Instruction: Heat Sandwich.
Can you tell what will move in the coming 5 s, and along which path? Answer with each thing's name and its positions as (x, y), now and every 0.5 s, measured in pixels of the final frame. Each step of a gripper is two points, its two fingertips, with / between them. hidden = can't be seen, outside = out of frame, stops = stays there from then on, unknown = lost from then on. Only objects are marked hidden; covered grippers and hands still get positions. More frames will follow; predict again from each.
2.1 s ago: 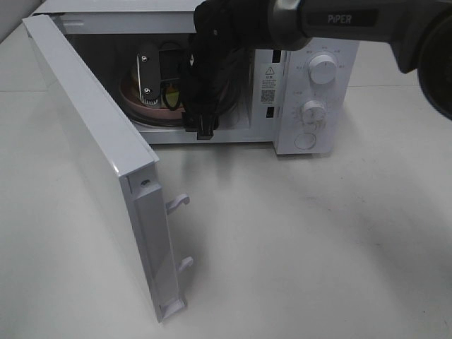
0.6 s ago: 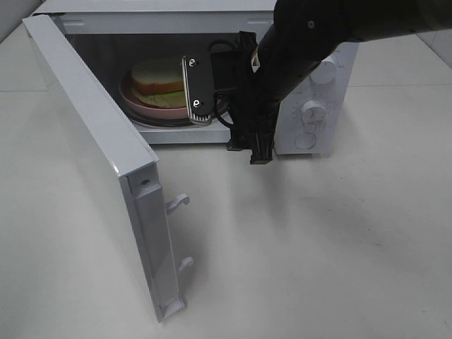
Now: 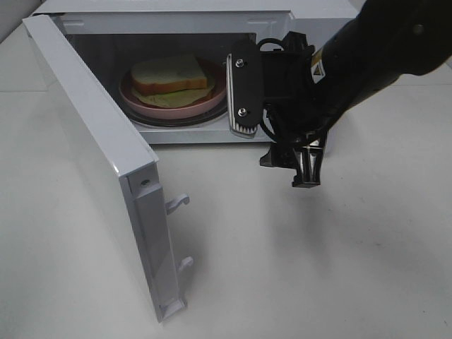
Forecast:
right gripper: (261, 162)/(266, 112) (295, 185)/(302, 129) (333, 212)/(346, 147) (406, 234)/(446, 172) outside outside outside outside outside outside outside

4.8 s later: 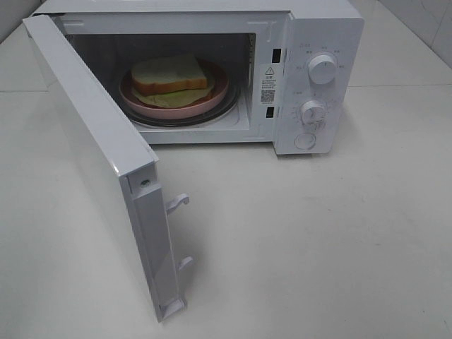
white microwave door: (105, 155) (105, 155) (105, 155) (105, 155) (105, 155) (105, 155) (109, 153) (134, 140) (162, 114) (164, 100) (167, 89)
left gripper: outside outside outside outside outside outside (30, 92)/(33, 102) (83, 90)/(85, 99) (132, 79)/(135, 88) (179, 66)/(183, 74) (219, 55)/(223, 62)

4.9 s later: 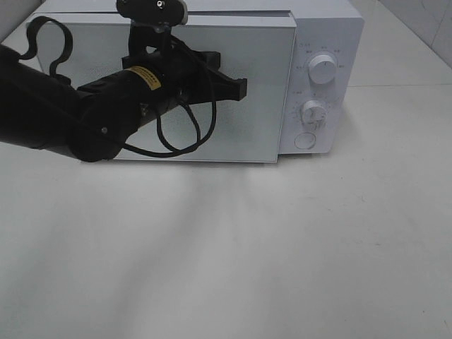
left gripper: (215, 55)/(219, 62) (233, 56)/(237, 62) (251, 57)/(256, 62) (249, 55)/(253, 61) (234, 78)/(238, 83) (232, 127)/(237, 133) (195, 153)/(200, 158) (87, 138)/(91, 143) (8, 126)/(12, 131) outside outside

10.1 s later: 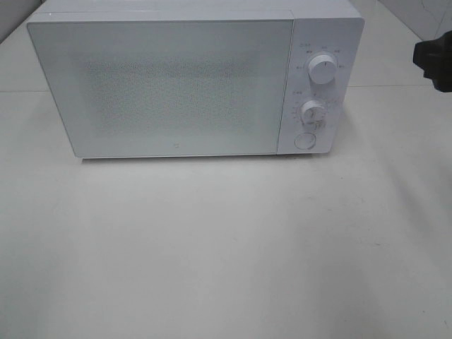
right gripper: (417, 45)/(414, 58) (410, 55)/(404, 68) (364, 94)/(358, 105) (347, 119)/(341, 128) (330, 145)/(324, 151) (320, 134)/(311, 137) (316, 117)/(299, 117) (326, 111)/(291, 109) (324, 111)/(295, 110) (321, 112)/(299, 110) (319, 112)/(302, 111)

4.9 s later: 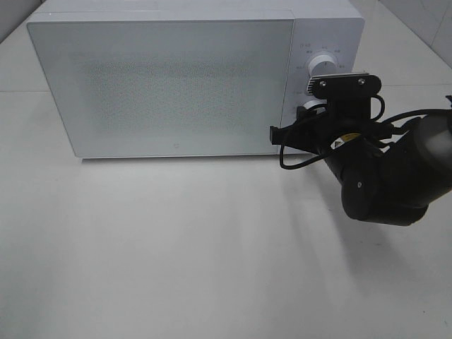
right gripper: (319, 112)/(302, 111) (319, 113)/(302, 110) (319, 116)/(305, 108) (317, 119)/(308, 105) (313, 122)/(311, 102) (310, 122)/(314, 102) (310, 123)/(314, 101) (306, 136)/(314, 97) (302, 151)/(311, 91) (308, 156)/(310, 95) (318, 157)/(312, 107)

